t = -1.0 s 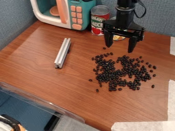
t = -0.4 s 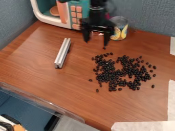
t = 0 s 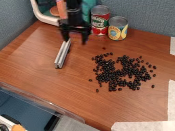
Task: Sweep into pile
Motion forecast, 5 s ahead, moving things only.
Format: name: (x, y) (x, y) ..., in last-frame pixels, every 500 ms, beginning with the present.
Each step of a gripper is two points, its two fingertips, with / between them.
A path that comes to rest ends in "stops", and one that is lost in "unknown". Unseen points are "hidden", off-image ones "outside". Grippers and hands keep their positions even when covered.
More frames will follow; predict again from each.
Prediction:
silver aluminium bar: (63, 53) (63, 53) (63, 53) (63, 53) (63, 53) (67, 53) (89, 56) (102, 56) (111, 57) (115, 59) (101, 64)
black beans: (122, 72) (122, 72) (122, 72) (122, 72) (122, 72) (122, 72) (122, 72) (123, 72) (125, 73) (127, 74) (127, 74)
black robot gripper: (66, 41)/(84, 44) (61, 46)/(78, 49) (55, 51)/(72, 54) (54, 54)/(68, 56) (57, 55)/(66, 57) (62, 55)/(70, 57) (84, 56)/(92, 59) (97, 57)/(106, 59) (106, 58)/(115, 61) (110, 60)/(118, 63) (95, 65)/(105, 67)

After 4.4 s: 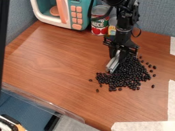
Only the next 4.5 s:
silver aluminium bar: (118, 58) (103, 63) (89, 68) (75, 73) (86, 74) (104, 76) (122, 77) (122, 75) (115, 73) (90, 63)
black beans: (127, 74) (127, 74) (127, 74) (127, 74) (130, 74) (133, 74) (136, 74) stops
black robot gripper: (112, 59)/(121, 62) (98, 64)/(107, 66) (84, 69)/(93, 71) (70, 74)/(80, 75) (81, 76)/(91, 76) (99, 78)/(110, 77) (117, 79)/(128, 77) (117, 78)/(128, 76) (110, 75)/(121, 74) (85, 63)/(95, 65)

